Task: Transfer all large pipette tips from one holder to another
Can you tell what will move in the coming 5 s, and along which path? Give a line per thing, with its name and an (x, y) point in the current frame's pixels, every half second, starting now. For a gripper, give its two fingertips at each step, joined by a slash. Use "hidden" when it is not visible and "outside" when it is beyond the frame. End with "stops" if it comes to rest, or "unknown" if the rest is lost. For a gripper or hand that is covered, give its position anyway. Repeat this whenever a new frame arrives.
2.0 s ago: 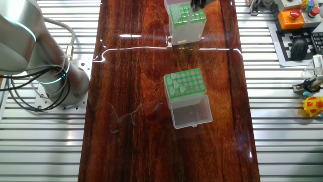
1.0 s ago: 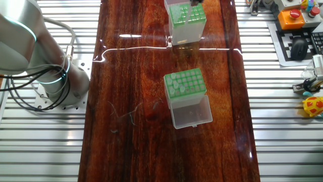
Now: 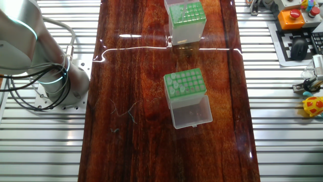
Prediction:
large clear pipette tip: (184, 7) (183, 8) (181, 9) (180, 10) (179, 11) (177, 12) stops
gripper: outside outside outside outside outside/(187, 1) outside/(188, 1) outside/(188, 1) outside/(188, 1) (186, 1)/(187, 6) (181, 17)/(182, 22) (181, 17)/(182, 22)

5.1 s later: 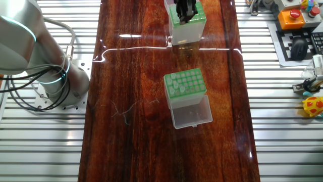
gripper: (181, 17)/(182, 22) (185, 35)/(186, 41) (186, 42)/(188, 47) (187, 51)/(189, 57) (186, 74)/(188, 80) (186, 74)/(188, 80) (186, 83)/(187, 89) (186, 85)/(186, 91) (184, 85)/(185, 92) (183, 84)/(184, 94) (183, 86)/(183, 92)

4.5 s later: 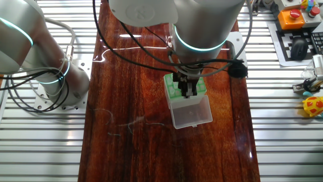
large clear pipette tip: (182, 90) (182, 91) (182, 91) (182, 91) (184, 87) (186, 81) (187, 76) (188, 74) (188, 73) (189, 59) (189, 44)
gripper: (183, 84)/(184, 94) (183, 86)/(183, 92) (183, 87)/(183, 92) (184, 87)/(184, 89) (187, 79)/(187, 82) (190, 68)/(190, 71) (189, 63)/(190, 66) (192, 60)/(192, 63) (191, 60)/(192, 63) (192, 48)/(193, 50) (190, 25)/(190, 28)

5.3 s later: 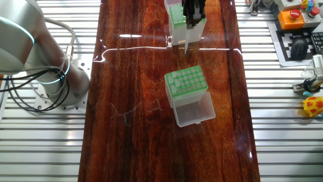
large clear pipette tip: (188, 39) (187, 30) (183, 7) (182, 6) (182, 1) (182, 1) (181, 2) (181, 3) (181, 4) (180, 6) (180, 8)
gripper: (189, 24)/(190, 27) (189, 18)/(190, 21) outside outside outside outside outside outside outside outside outside

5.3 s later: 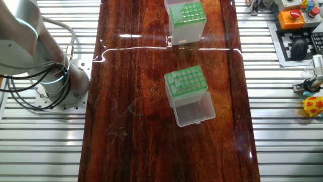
gripper: outside outside outside outside/(185, 1) (177, 12)/(180, 18) (179, 14)/(180, 18) (178, 26)/(182, 35) (172, 41)/(178, 51) (172, 42)/(178, 52) (174, 61)/(181, 70) (174, 65)/(182, 74)

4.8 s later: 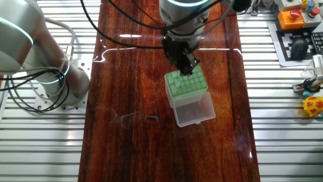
large clear pipette tip: (174, 76) (174, 76) (174, 76) (174, 76) (174, 76) (174, 76) (174, 76) (174, 76) (175, 76) (177, 74) (178, 70)
gripper: (174, 65)/(182, 73) (174, 65)/(182, 74) (174, 65)/(181, 74) (175, 65)/(182, 74) (171, 64)/(179, 73) (168, 66)/(175, 74) (169, 68)/(176, 77) (169, 70)/(175, 77) (173, 73)/(175, 75) (176, 67)/(177, 69) (176, 58)/(177, 60)

